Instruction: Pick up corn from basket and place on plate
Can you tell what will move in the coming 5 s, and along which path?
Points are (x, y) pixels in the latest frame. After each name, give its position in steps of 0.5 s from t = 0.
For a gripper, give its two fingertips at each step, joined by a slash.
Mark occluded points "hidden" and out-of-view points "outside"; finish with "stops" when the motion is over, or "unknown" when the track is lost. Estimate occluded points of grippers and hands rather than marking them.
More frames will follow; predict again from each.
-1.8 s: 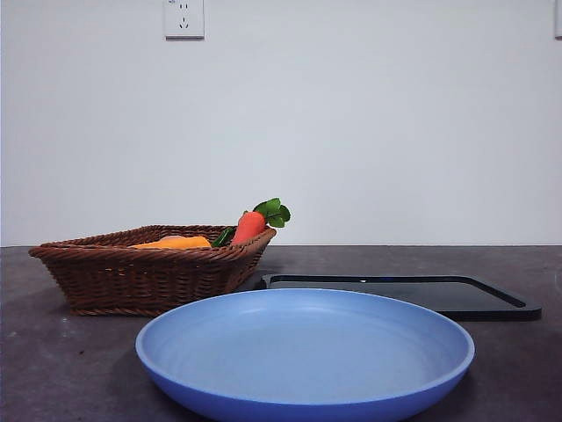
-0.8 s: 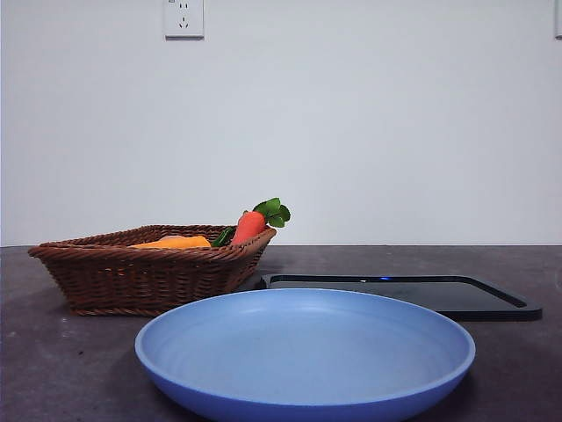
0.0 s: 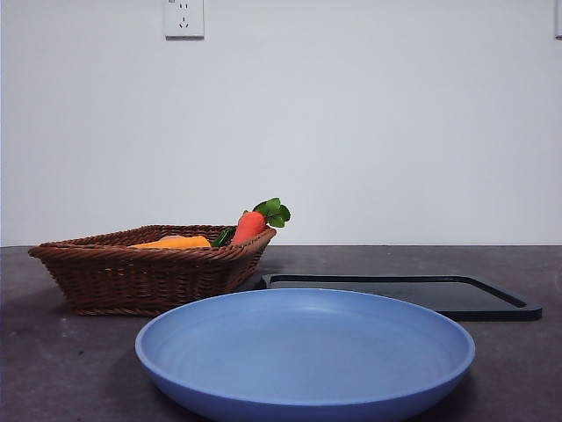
blue plate: (306, 356) (306, 356) (306, 356) (306, 356) (306, 356) (305, 356) (328, 335) (361, 244) (369, 183) (367, 178) (382, 180)
left gripper: outside outside (9, 30)/(0, 76) (10, 30)/(0, 76) (11, 33)/(0, 79) (16, 38)/(0, 85) (43, 56)/(7, 102) (119, 131)/(70, 156) (166, 214)/(123, 218) (172, 266)/(131, 266) (168, 264)/(135, 260)
right gripper: outside outside (489, 86)/(526, 122) (426, 233)/(469, 258) (405, 318)/(447, 333) (413, 339)/(435, 345) (428, 299)/(446, 302) (457, 211)/(470, 213) (465, 165)/(476, 167) (462, 162)/(474, 164) (476, 164)/(487, 166)

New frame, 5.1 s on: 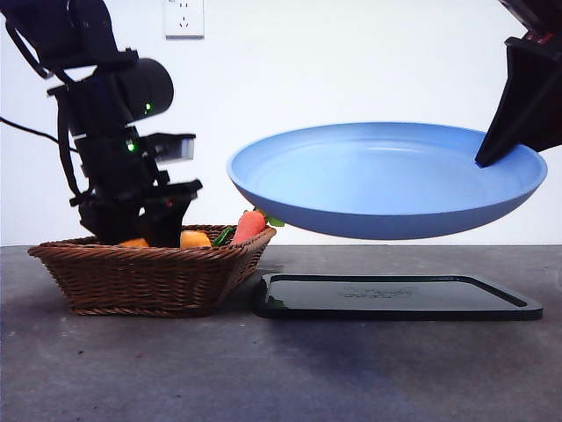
blue plate: (386, 180) (376, 239) (361, 216) (363, 226) (371, 234) (371, 261) (372, 278) stops
orange-yellow corn cob: (162, 250) (232, 116) (311, 177) (322, 205) (360, 219) (372, 248) (370, 266) stops
left gripper: (168, 261)/(137, 257) (256, 120)/(206, 130) (339, 185)/(286, 192) (350, 196)/(297, 206) (340, 88)/(299, 119) (333, 29)/(298, 71) (332, 19)/(297, 63) (329, 21)/(294, 64) (325, 24)/(290, 68) (308, 45)/(293, 63) (302, 51)/(296, 58)
right gripper: (479, 164)/(490, 167) (469, 235)/(478, 239) (451, 214)/(458, 219) (453, 218)/(461, 223) (455, 232)/(463, 236) (447, 259)/(455, 263) (439, 272)/(458, 285) (457, 190)/(485, 209) (459, 80)/(491, 102) (458, 112)/(472, 123) (463, 144)/(472, 149)

